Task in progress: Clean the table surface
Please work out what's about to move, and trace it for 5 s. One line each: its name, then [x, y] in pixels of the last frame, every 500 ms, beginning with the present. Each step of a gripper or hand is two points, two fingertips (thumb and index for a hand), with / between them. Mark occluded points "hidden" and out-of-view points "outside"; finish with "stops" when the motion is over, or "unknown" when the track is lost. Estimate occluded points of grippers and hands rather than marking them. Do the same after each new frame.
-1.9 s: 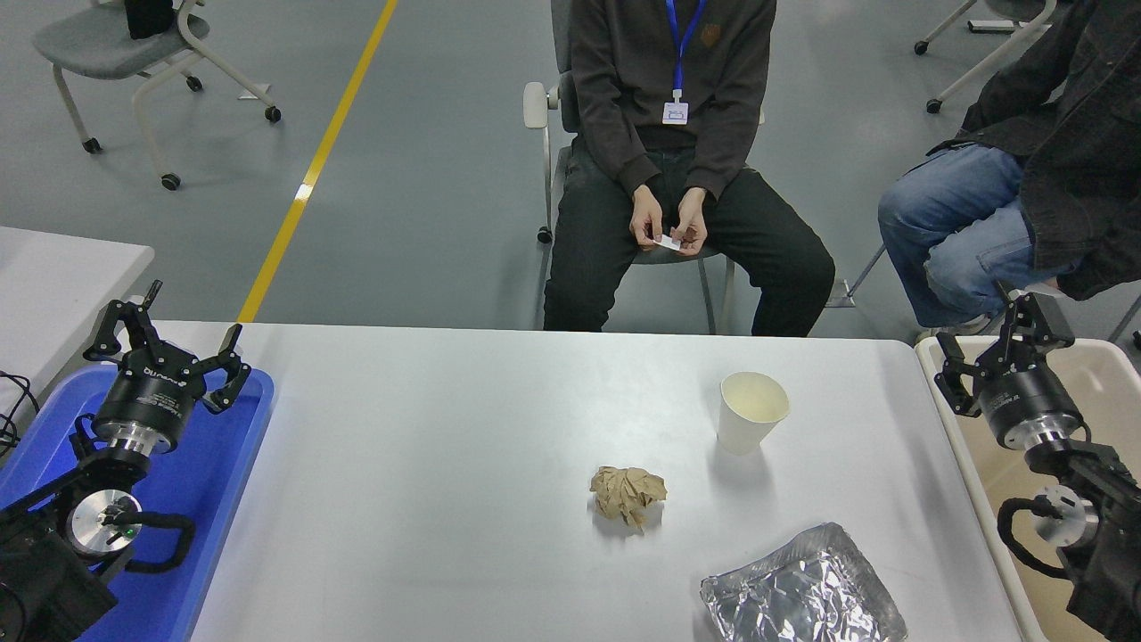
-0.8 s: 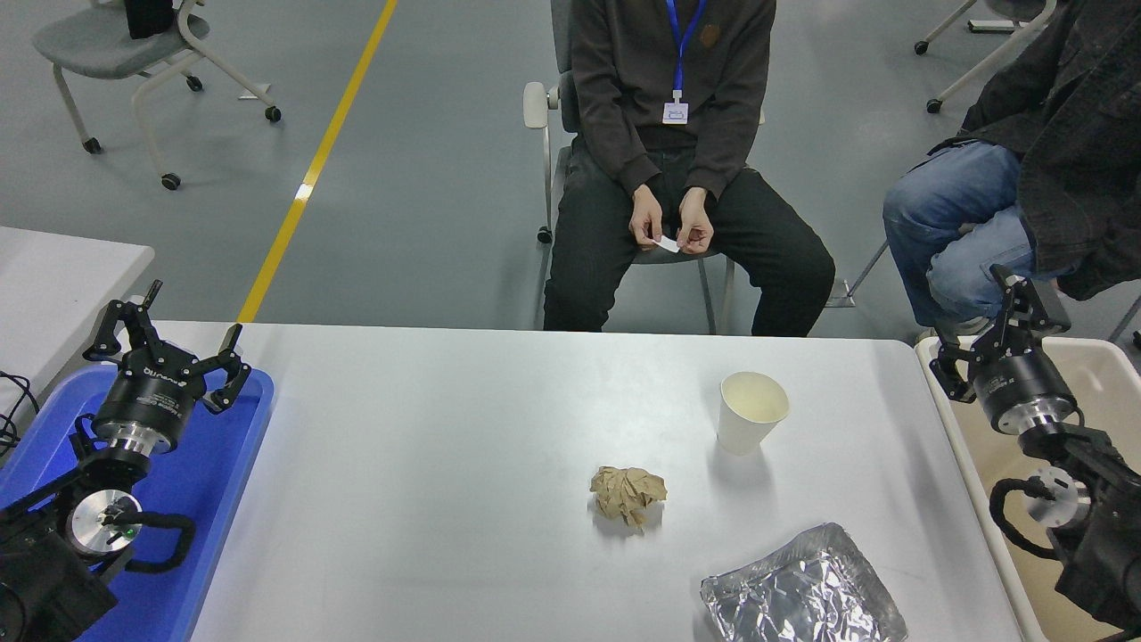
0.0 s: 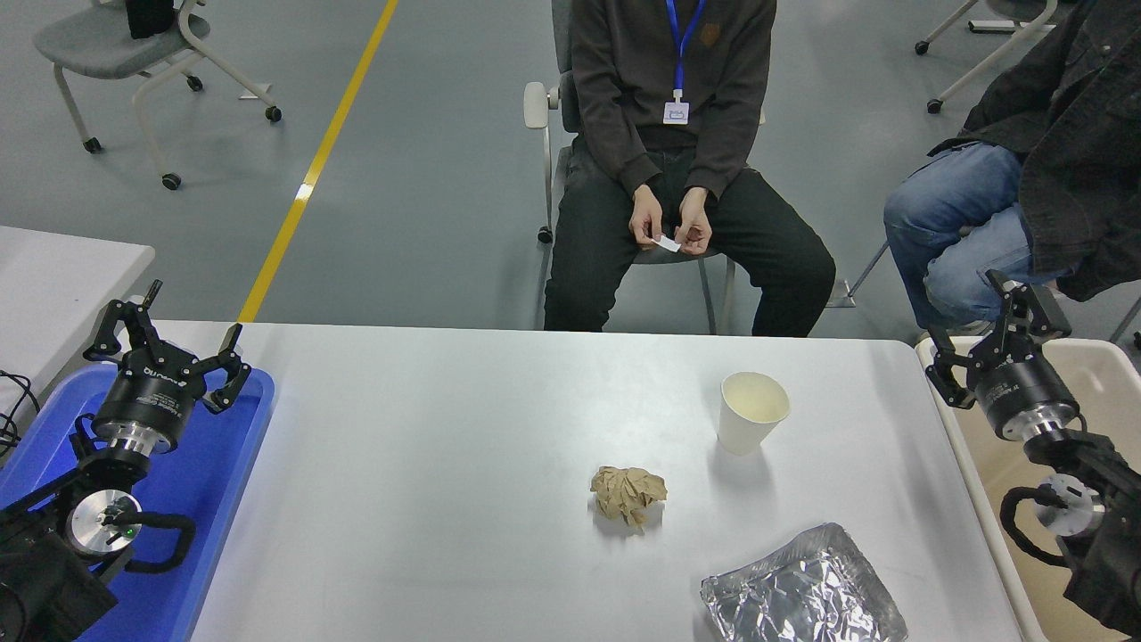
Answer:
white paper cup: [751, 412] [751, 412] [751, 412] [751, 412] [751, 412] [751, 412] [751, 412] [751, 412] [750, 412] [750, 405] [758, 372]
left hand of person with lanyard: [658, 237]/[651, 246] [658, 235]/[651, 244] [663, 229]/[655, 238] [681, 225]/[672, 234] [698, 225]/[690, 235] [681, 219]/[674, 229] [680, 221]/[673, 230] [677, 235]/[670, 244] [666, 244]/[659, 254] [664, 245]/[657, 255] [676, 238]/[669, 249]
right hand of person with lanyard: [679, 239]/[685, 248] [683, 239]/[686, 248] [689, 232]/[693, 241] [704, 227]/[709, 236] [716, 225]/[721, 235] [699, 222]/[704, 233] [701, 224]/[704, 233] [694, 237]/[699, 247] stops
robot's right gripper: [994, 270]/[937, 319] [982, 272]/[930, 325] [926, 278]/[902, 338] [845, 315]/[864, 361] [804, 370]/[849, 392] [751, 385]/[805, 387] [742, 379]/[800, 373] [740, 395]/[796, 388] [758, 400]/[800, 394] [766, 404]/[766, 404] [765, 384]/[765, 384]

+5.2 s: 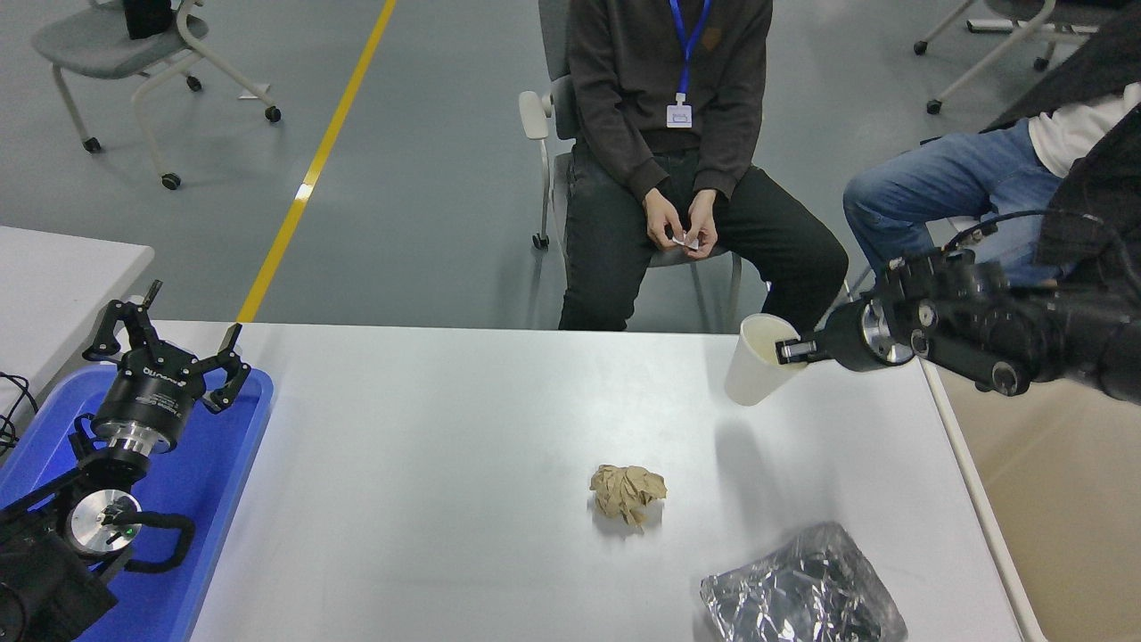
white paper cup: [761, 360] [795, 344] [877, 308] [961, 310] [1068, 338] [1123, 378] [1126, 420] [1118, 448] [1113, 465] [1093, 498] hidden
robot's right gripper: [773, 363]/[773, 363] [815, 339]/[815, 339] [884, 307]/[884, 307] [971, 305]/[971, 305] [1097, 340]/[1097, 340] outside outside outside outside [1113, 457]/outside [1108, 448]/outside

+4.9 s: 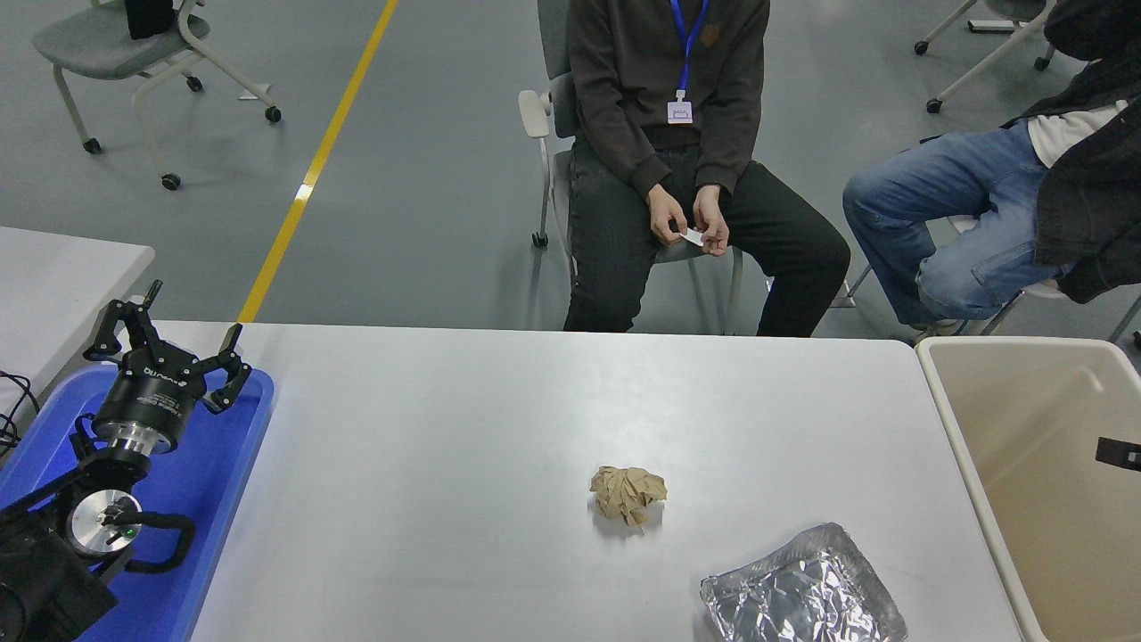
hand of person in jeans: outside [938, 187]/[916, 198] [958, 210]/[935, 218] [973, 220]/[955, 227] stops
robot's right gripper: [1109, 451]/outside [1116, 429]/outside [1106, 379]/outside [1105, 318]/outside [1094, 254]/[1098, 319] [1031, 269]/[990, 331] [998, 283]/[943, 335] [987, 292]/[929, 341] [988, 278]/[925, 325] [957, 273]/[900, 328] [916, 293]/[883, 358]

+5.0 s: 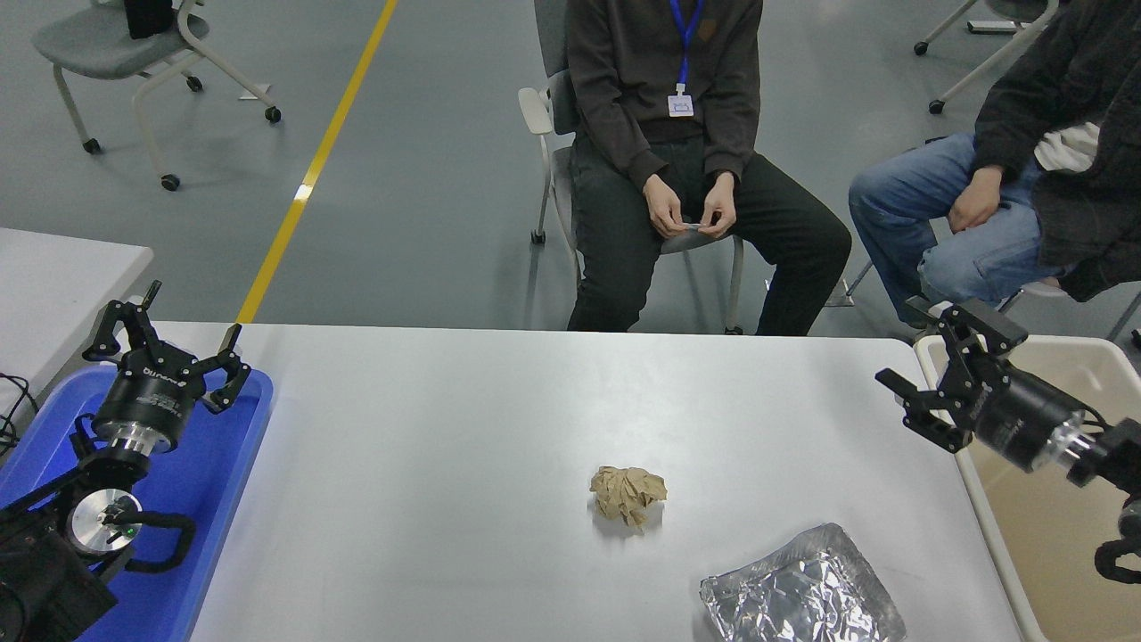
silver foil sheet: [802, 596] [802, 596] [802, 596] [802, 596] [802, 596] [802, 596] [802, 596] [802, 596] [802, 596] [805, 592] [812, 560]
right hand of person with lanyard: [702, 223]/[708, 232] [702, 223]/[704, 234] [697, 223]/[702, 231] [696, 221]/[702, 230] [693, 223]/[701, 232] [693, 223]/[701, 232] [693, 223]/[701, 232] [693, 223]/[701, 232] [722, 153]/[733, 166] [700, 0]/[709, 0] [705, 3]/[714, 0]
robot's right gripper: [914, 294]/[883, 359] [848, 355]/[858, 405] [829, 440]/[861, 470] [849, 480]/[898, 488] [862, 523]/[919, 507] [854, 562]/[910, 541] [828, 579]/[882, 557] [830, 585]/[881, 563] [836, 591]/[853, 582] [851, 588]/[851, 588] [847, 553]/[847, 553]

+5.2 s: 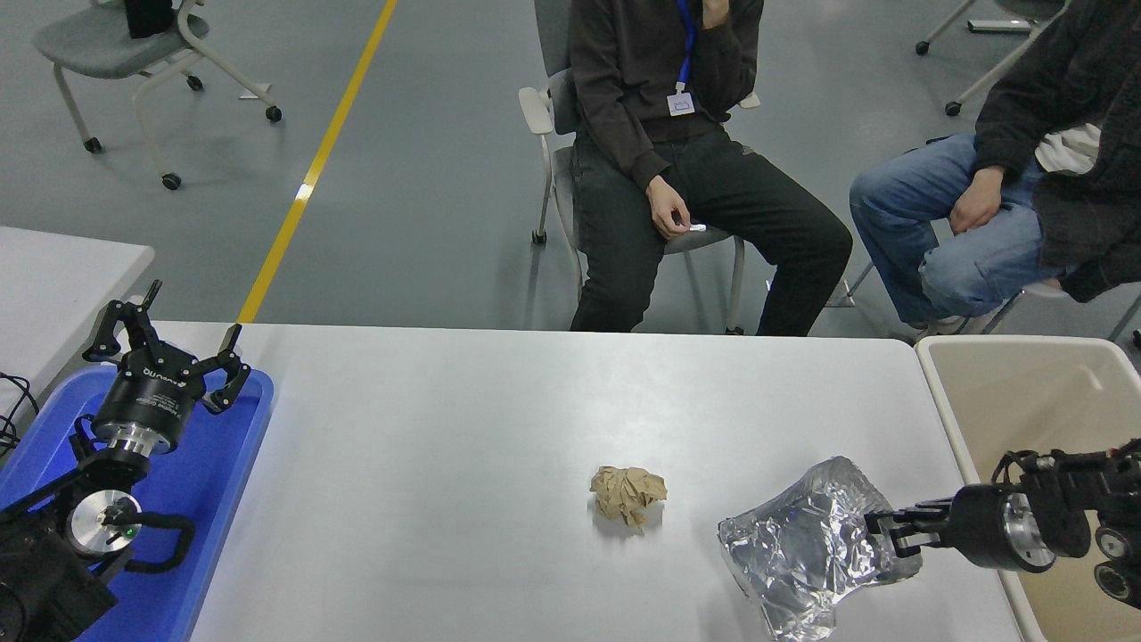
silver foil sheet: [815, 546] [866, 475] [918, 387] [960, 352] [1019, 343] [1061, 359] [1086, 402] [1095, 441] [1084, 459] [1079, 465] [1075, 479]
left hand of person with lanyard: [688, 223]/[679, 232] [688, 223]/[679, 232] [688, 223]/[679, 232] [688, 223]/[679, 232] [687, 222]/[679, 232] [683, 222]/[677, 232] [678, 221]/[669, 230] [665, 218]/[657, 227] [667, 217]/[659, 227] [697, 223]/[688, 234] [695, 222]/[686, 233]
right hand of person with lanyard: [708, 4]/[717, 0] [715, 5]/[724, 0] [717, 6]/[726, 0] [721, 86]/[728, 88] [711, 210]/[716, 222] [691, 222]/[696, 232] [688, 223]/[692, 232] [675, 221]/[680, 230] [677, 221]/[681, 230] [708, 226]/[711, 235] [709, 227]/[712, 237]
robot's right gripper: [859, 526]/[859, 526] [912, 451]/[912, 451] [971, 360]/[971, 360] [1003, 335]/[1003, 335] [1083, 336]/[1083, 336] [1138, 363]/[1138, 363] outside outside outside outside outside

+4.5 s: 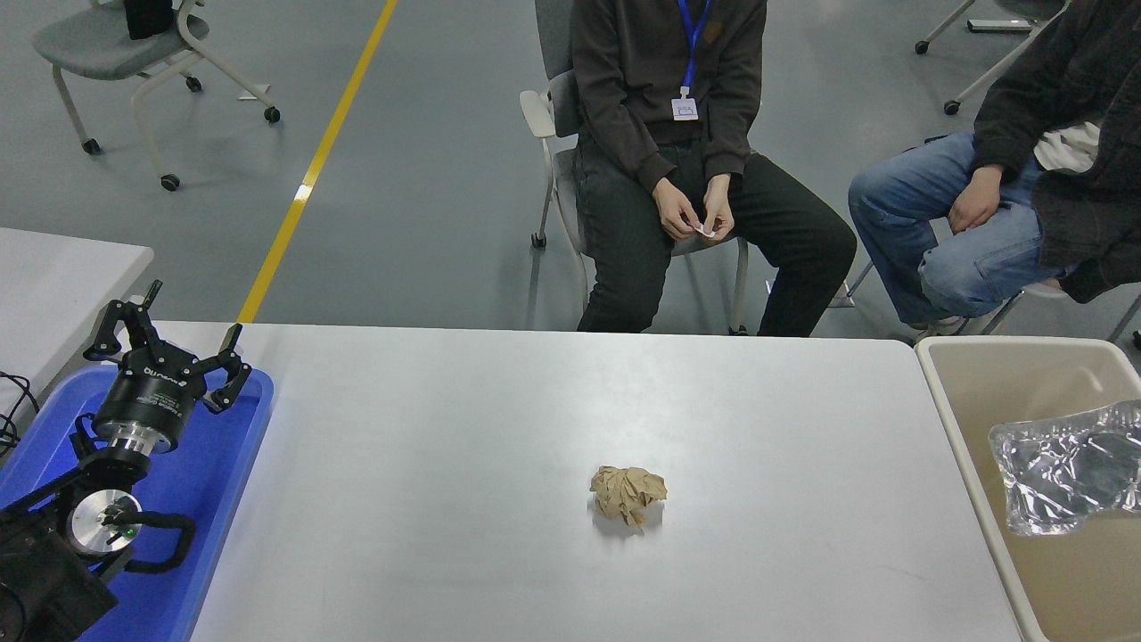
silver foil sheet: [1079, 465] [1075, 479] [1072, 490] hidden hidden hidden hidden hidden hidden hidden hidden
left hand of person with lanyard: [697, 223]/[688, 234] [695, 222]/[686, 233] [692, 221]/[684, 232] [684, 221]/[675, 231] [668, 216]/[660, 226] [664, 214]/[656, 225] [666, 211]/[660, 222] [669, 213]/[665, 224] [665, 215]/[660, 225] stops
right hand of person with lanyard: [708, 226]/[711, 235] [709, 227]/[712, 237] [709, 228]/[712, 239] [703, 228]/[707, 237] [685, 223]/[689, 233] [680, 221]/[684, 231] [674, 212]/[677, 225] [672, 210]/[673, 223] [674, 216]/[673, 227] stops
robot's right gripper: outside outside [1132, 474]/outside [1139, 466]/outside [1129, 453]/outside [1129, 427]/outside [1111, 374]/outside [1053, 297]/[1073, 353] [960, 283]/[923, 342] [957, 280]/[899, 330] [977, 282]/[918, 333]

